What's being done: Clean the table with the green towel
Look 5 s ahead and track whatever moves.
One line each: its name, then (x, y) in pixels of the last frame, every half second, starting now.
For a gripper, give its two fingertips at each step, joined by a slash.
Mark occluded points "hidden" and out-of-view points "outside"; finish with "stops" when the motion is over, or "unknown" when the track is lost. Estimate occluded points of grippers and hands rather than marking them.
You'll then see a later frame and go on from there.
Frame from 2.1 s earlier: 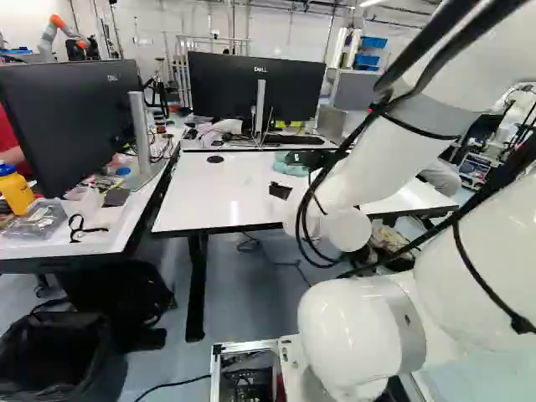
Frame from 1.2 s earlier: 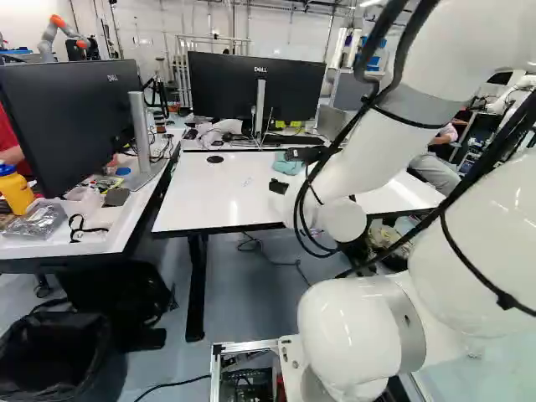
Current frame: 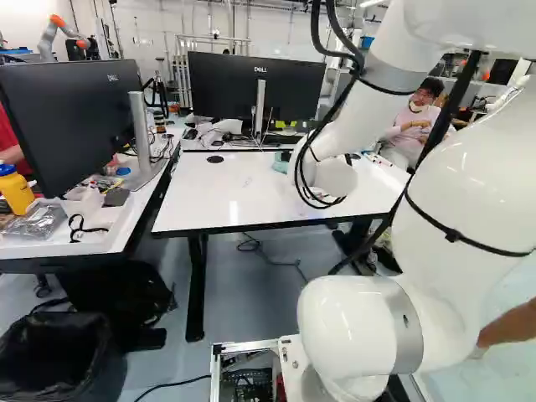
green towel: (292, 164) (292, 164) (292, 164) (292, 164) (292, 164) (292, 164) (293, 164) (295, 163) (293, 161) (285, 155) (275, 148)
robot's right gripper: (287, 153)/(320, 155) (287, 149)/(318, 151) (285, 150)/(314, 152) (284, 154)/(312, 156) (283, 161)/(310, 163) (283, 163)/(309, 165) (283, 163)/(309, 165) (292, 164)/(298, 165) (292, 161)/(297, 162) (283, 154)/(289, 154) (274, 147)/(279, 147)

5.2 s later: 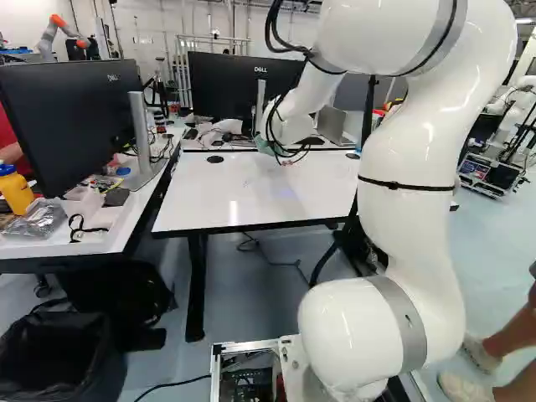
green towel: (271, 145) (260, 148) (252, 155) (248, 164) (247, 171) (248, 173) (249, 175) (249, 175) (245, 173) (239, 171) (231, 174)
robot's right gripper: (270, 144)/(275, 144) (259, 146)/(265, 146) (251, 155)/(257, 154) (248, 164)/(254, 163) (247, 170)/(253, 169) (247, 174)/(253, 173) (247, 176)/(253, 175) (247, 177)/(253, 176) (247, 173)/(253, 172) (237, 171)/(243, 170) (229, 175)/(235, 174)

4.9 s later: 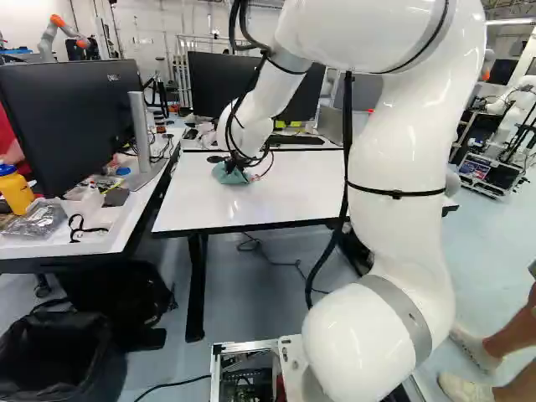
green towel: (231, 173) (230, 178) (240, 181) (248, 179) (246, 173) (236, 172) (230, 176) (237, 179) (249, 180) (251, 175) (245, 171)
robot's right gripper: (230, 174)/(236, 173) (229, 180)/(235, 179) (238, 183)/(245, 182) (249, 180)/(255, 179) (245, 174)/(251, 173) (234, 173)/(240, 172) (227, 177)/(233, 176) (234, 181)/(241, 180) (247, 181)/(253, 180) (252, 175)/(258, 175) (243, 173)/(249, 172)

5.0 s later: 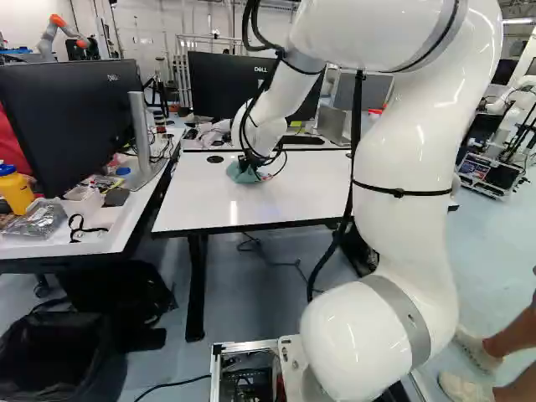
green towel: (245, 171) (244, 169) (240, 175) (236, 180) (234, 183) (234, 183) (241, 180) (254, 175) (265, 171) (276, 167) (286, 164)
robot's right gripper: (243, 173)/(249, 172) (243, 170)/(249, 169) (239, 176)/(245, 175) (233, 183)/(240, 181) (232, 183)/(239, 181) (232, 183)/(239, 181) (239, 181)/(246, 180) (251, 176)/(258, 175) (263, 171)/(270, 171) (274, 167)/(280, 167) (284, 164)/(290, 164)

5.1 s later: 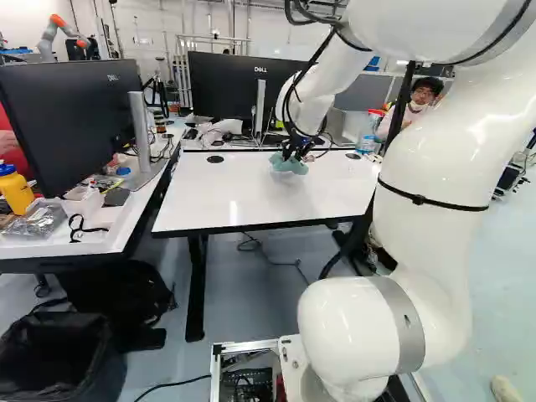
green towel: (288, 163) (299, 161) (309, 159) (320, 156) (330, 153) (341, 150) (350, 150) (352, 155) (350, 162) (349, 165) (349, 167)
robot's right gripper: (286, 163)/(292, 164) (297, 162)/(303, 163) (307, 159)/(313, 160) (317, 156)/(323, 157) (328, 152)/(333, 153) (338, 148)/(344, 149) (348, 148)/(354, 149) (349, 154)/(355, 155) (347, 161)/(353, 162) (347, 163)/(352, 164) (346, 167)/(352, 168)

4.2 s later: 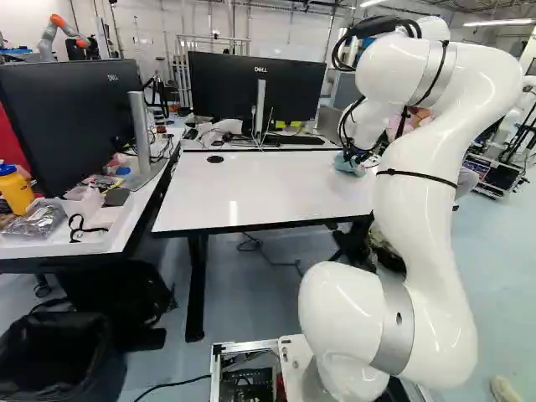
green towel: (349, 164) (349, 166) (349, 167) (349, 168) (347, 167) (340, 166) (335, 168) (341, 173) (352, 173) (359, 172) (358, 167)
robot's right gripper: (347, 163)/(352, 164) (347, 164)/(352, 165) (346, 168)/(351, 169) (346, 168)/(351, 169) (345, 168)/(351, 169) (337, 166)/(342, 167) (332, 168)/(338, 169) (338, 172)/(344, 174) (348, 173)/(354, 175) (356, 172)/(362, 173) (356, 168)/(362, 169)

